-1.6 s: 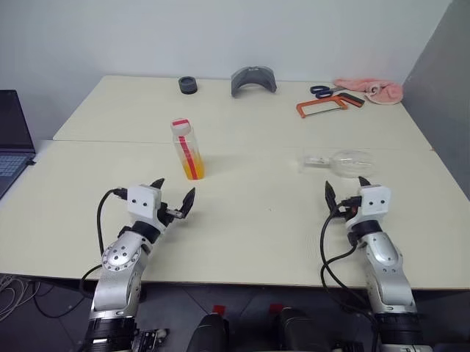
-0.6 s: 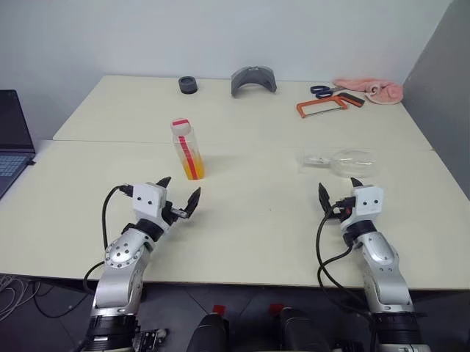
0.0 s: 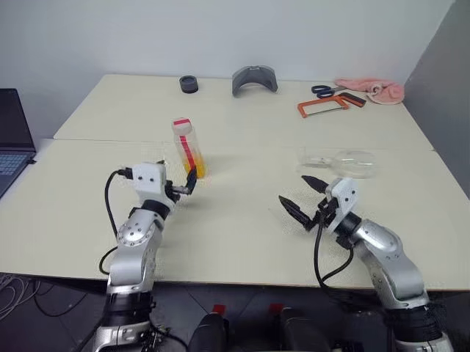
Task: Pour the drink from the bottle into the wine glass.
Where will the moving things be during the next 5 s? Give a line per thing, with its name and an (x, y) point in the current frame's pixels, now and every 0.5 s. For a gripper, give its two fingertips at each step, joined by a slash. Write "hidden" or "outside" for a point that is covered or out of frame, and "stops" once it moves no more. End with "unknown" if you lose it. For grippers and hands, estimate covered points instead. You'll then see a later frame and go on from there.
clear bottle with orange drink: (189, 153) (189, 153) (189, 153) (189, 153) (189, 152) (197, 153) (223, 165) (239, 176) (255, 187) (261, 192) (262, 191)
white bottle cap with red stripe: (181, 126) (181, 126) (181, 126) (181, 126) (182, 126) (191, 126) (219, 137) (238, 149) (256, 162) (263, 167) (264, 166)
left gripper: (164, 160)/(195, 166) (165, 150)/(198, 153) (167, 139)/(201, 141) (168, 131)/(204, 130) (171, 129)/(203, 129) (185, 132)/(205, 132) (219, 141)/(238, 146) (245, 155)/(257, 165) (271, 168)/(275, 184) (281, 173)/(282, 192) (282, 173)/(283, 191)
right gripper: (278, 195)/(301, 176) (274, 191)/(295, 170) (269, 187)/(289, 164) (266, 183)/(284, 159) (265, 182)/(283, 157) (266, 180)/(284, 156) (266, 180)/(286, 155) (261, 179)/(281, 152) (255, 177)/(277, 150) stops

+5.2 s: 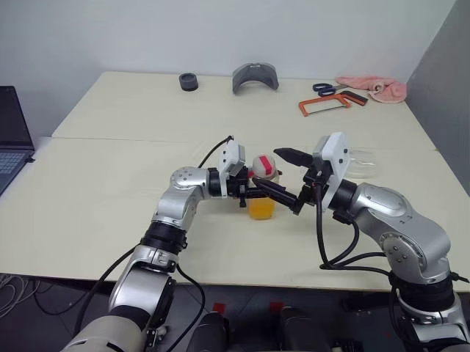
right gripper: (252, 178)/(273, 150) (248, 170)/(270, 147) (250, 176)/(261, 156) (257, 178)/(268, 150) (255, 171)/(269, 147) (251, 162)/(267, 147) (250, 171)/(261, 154) (253, 182)/(270, 153) (248, 158)/(277, 140) (248, 159)/(264, 148) (253, 172)/(259, 153)

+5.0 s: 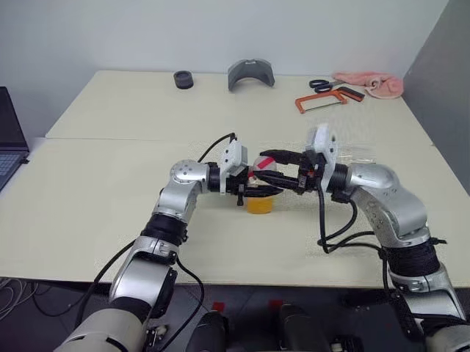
white bottle cap with red stripe: (265, 165) (263, 163) (265, 161) (265, 161) (264, 156) (263, 153) (262, 163) stops
left gripper: (282, 174)/(283, 190) (279, 171)/(281, 187) (281, 169)/(282, 186) (277, 169)/(279, 185) (276, 164)/(280, 179) (276, 161)/(281, 177) (278, 172)/(279, 188) stops
right gripper: (253, 172)/(259, 153) (248, 180)/(264, 150) (248, 162)/(270, 136) (260, 166)/(281, 140) (250, 168)/(272, 141) (244, 162)/(261, 138) (247, 168)/(255, 148) (245, 171)/(257, 141) (245, 166)/(264, 136) (252, 166)/(274, 140) (257, 169)/(278, 144)

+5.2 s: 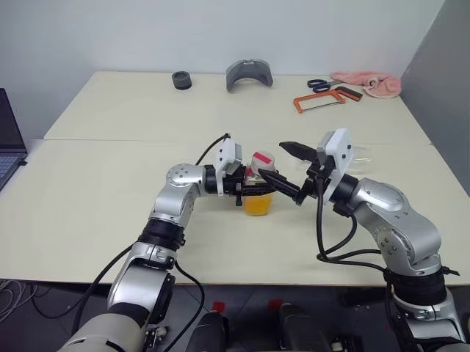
clear bottle with orange drink: (259, 186) (259, 186) (259, 186) (259, 186) (259, 186) (260, 186) (261, 187) (262, 187) (261, 187) (259, 184) (245, 172)
white bottle cap with red stripe: (263, 161) (263, 161) (262, 161) (262, 161) (262, 162) (264, 162) (265, 162) (265, 161) (281, 162) (341, 194) (359, 213)
left gripper: (279, 172)/(281, 187) (279, 172)/(281, 187) (278, 171)/(281, 186) (279, 171)/(281, 186) (279, 171)/(281, 187) (280, 171)/(282, 186) (281, 172)/(283, 187) (282, 171)/(285, 186) (281, 172)/(284, 188) (277, 169)/(281, 184) (258, 155)/(266, 167)
right gripper: (258, 169)/(279, 144) (260, 170)/(281, 145) (265, 169)/(286, 144) (267, 173)/(286, 147) (267, 180)/(284, 151) (261, 177)/(278, 148) (252, 172)/(269, 144) (253, 166)/(261, 149) (267, 167)/(279, 151) (328, 193)/(347, 185) (330, 202)/(356, 191)

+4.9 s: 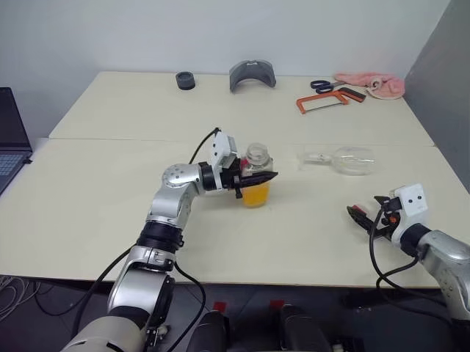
clear bottle with orange drink: (256, 176) (202, 156) (166, 147) (160, 147) stops
clear wine glass: (341, 162) (341, 162) (341, 162) (341, 162) (341, 162) (341, 162) (341, 162) (341, 162) (341, 162) (338, 159) (336, 146)
left gripper: (272, 159)/(278, 173) (203, 138)/(218, 144) (158, 130)/(179, 131) (150, 135)/(178, 135) (143, 145)/(176, 145) (150, 171)/(181, 174) (199, 186)/(221, 203) (221, 188)/(237, 211) (227, 189)/(240, 214) (231, 186)/(245, 212) (228, 177)/(242, 203)
right gripper: (347, 206)/(374, 197) (264, 188)/(287, 168) (207, 178)/(225, 151) (205, 180)/(223, 154) (211, 189)/(230, 164) (233, 208)/(254, 187) (275, 175)/(280, 177) (297, 160)/(297, 169) (310, 142)/(311, 155) (314, 149)/(315, 156) (311, 144)/(313, 150)

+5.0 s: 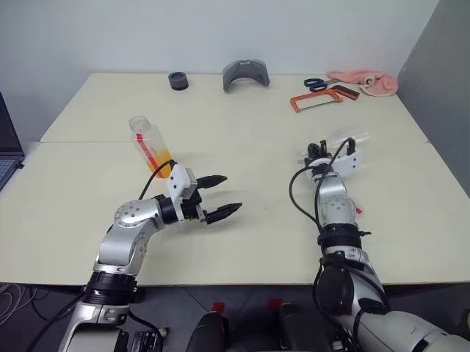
clear wine glass: (336, 146) (296, 143) (278, 151) (228, 148) (229, 156) stops
left gripper: (228, 177)/(242, 203) (224, 180)/(239, 206) (205, 182)/(223, 205) (184, 177)/(205, 198) (176, 164)/(201, 185) (173, 161)/(198, 182) (168, 165)/(195, 185) (159, 171)/(186, 185) (148, 163)/(176, 173) (140, 154)/(170, 161) (144, 147)/(175, 154)
right gripper: (311, 144)/(313, 150) (282, 154)/(288, 155) (265, 163)/(272, 162) (218, 164)/(225, 161) (218, 171)/(229, 165) (213, 178)/(231, 163) (224, 192)/(242, 172) (240, 211)/(255, 186) (239, 217)/(253, 187) (236, 218)/(251, 183) (236, 197)/(255, 166)

